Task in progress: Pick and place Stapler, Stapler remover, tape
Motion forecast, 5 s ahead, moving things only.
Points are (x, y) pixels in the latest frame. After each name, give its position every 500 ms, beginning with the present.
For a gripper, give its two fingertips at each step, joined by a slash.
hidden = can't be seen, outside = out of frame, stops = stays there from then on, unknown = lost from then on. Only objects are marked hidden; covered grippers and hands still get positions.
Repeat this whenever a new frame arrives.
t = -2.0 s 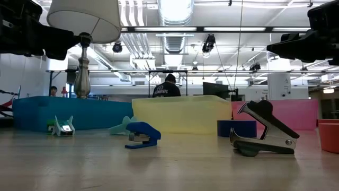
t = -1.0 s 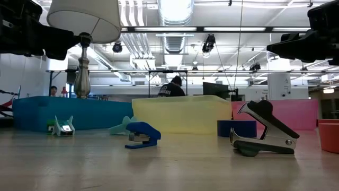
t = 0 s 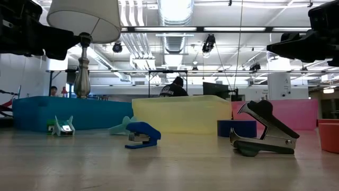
robot's left gripper: (81, 48)/(73, 45) (78, 48)/(69, 42) (78, 48)/(69, 42) (78, 48)/(69, 42) (78, 48)/(69, 41) (81, 33)/(73, 24) (105, 26)/(98, 19) (107, 43)/(97, 36) (79, 88)/(64, 86) (59, 107)/(39, 108) (66, 116)/(47, 120)
robot's right gripper: (272, 49)/(268, 49) (271, 49)/(268, 49) (271, 28)/(269, 27) (273, 11)/(271, 12) (272, 14)/(266, 18) (265, 11)/(259, 16) (259, 5)/(254, 11) (252, 12)/(247, 17) stops

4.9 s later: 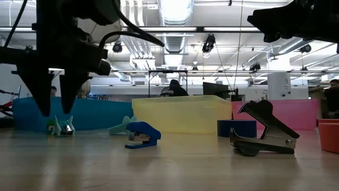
green mini stapler: (54, 126) (54, 126) (55, 126) (68, 115) (84, 91) (89, 79) hidden hidden hidden hidden hidden
mint green staple remover: (64, 127) (64, 127) (64, 127) (72, 127) (81, 128) stops
robot's left gripper: (67, 114)/(48, 117) (62, 123)/(43, 127) (61, 131)/(52, 133) (74, 123)/(65, 126) (98, 80)/(92, 82) (105, 94)/(102, 96) (105, 113)/(103, 115) (111, 109)/(108, 113) (126, 78)/(125, 81) (152, 54)/(156, 46) (143, 109)/(152, 102)
robot's right gripper: (251, 14)/(246, 19) (251, 15)/(246, 19) (251, 15)/(246, 20) (240, 43)/(239, 51) (237, 74)/(236, 79) (239, 83)/(237, 86) (241, 85)/(238, 88) (240, 85)/(237, 88) (241, 85)/(238, 88) (241, 86)/(238, 89) (249, 96)/(245, 97)

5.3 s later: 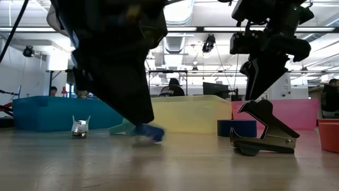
blue mini stapler: (147, 135) (213, 136) (278, 136) (304, 136) (304, 136) (302, 136) (296, 133) (285, 126) (256, 91) (201, 44) (172, 30)
robot's left gripper: (142, 126)/(151, 123) (152, 101)/(159, 98) (162, 97)/(167, 97) (157, 97)/(159, 98) (150, 90)/(150, 92) (146, 60)/(146, 60) (147, 52)/(147, 52) (147, 53)/(147, 53) (147, 53)/(147, 53) (125, 29)/(126, 29) (118, 36)/(119, 35)
robot's right gripper: (252, 100)/(248, 101) (257, 101)/(251, 102) (258, 100)/(253, 102) (285, 114)/(278, 119) (292, 101)/(282, 107) (300, 125)/(288, 128) (292, 138)/(280, 139) (280, 141)/(276, 141) (257, 93)/(254, 95) (184, 30)/(185, 33) (162, 32)/(163, 35)

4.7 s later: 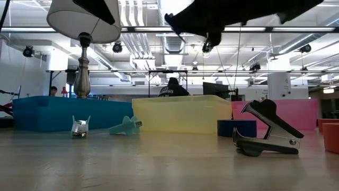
blue mini stapler: (175, 26) (170, 33) (176, 39) (177, 32) (177, 32) (177, 32) (175, 31) (174, 30) (169, 36) stops
robot's left gripper: (114, 23)/(115, 23) (131, 36)/(131, 33) (157, 20)/(159, 9) (169, 23)/(172, 13) (171, 25)/(172, 21) (170, 25)/(172, 22) (166, 32)/(167, 29) (167, 26)/(169, 22) (160, 41)/(161, 38) (163, 38)/(165, 35) (166, 34)/(168, 31)
robot's right gripper: (168, 23)/(169, 26) (163, 30)/(163, 33) (170, 29)/(169, 33) (172, 27)/(171, 31) (172, 28)/(170, 32) (179, 44)/(176, 49) (195, 63)/(189, 68) (186, 48)/(182, 54) (183, 45)/(181, 48) (169, 34)/(169, 36) (166, 31)/(166, 33)

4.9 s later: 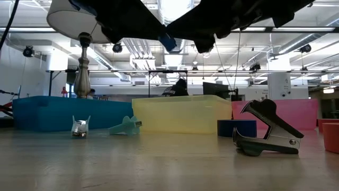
blue mini stapler: (167, 38) (169, 33) (169, 34) (165, 41) (146, 46) (127, 51) hidden hidden hidden hidden hidden
robot's left gripper: (165, 36)/(167, 32) (169, 29)/(171, 25) (170, 29)/(172, 26) (166, 37)/(168, 34) (164, 33)/(167, 31) (134, 40)/(136, 40) (92, 94)/(95, 95) (72, 114)/(77, 116) (88, 101)/(93, 105) (114, 82)/(119, 83) (141, 43)/(144, 37)
robot's right gripper: (166, 31)/(166, 33) (166, 30)/(166, 32) (166, 30)/(166, 32) (178, 30)/(176, 33) (191, 20)/(187, 25) (211, 20)/(206, 27) (211, 21)/(206, 28) (212, 21)/(206, 29) (212, 22)/(206, 29) (219, 34)/(213, 41) (281, 94)/(277, 96)

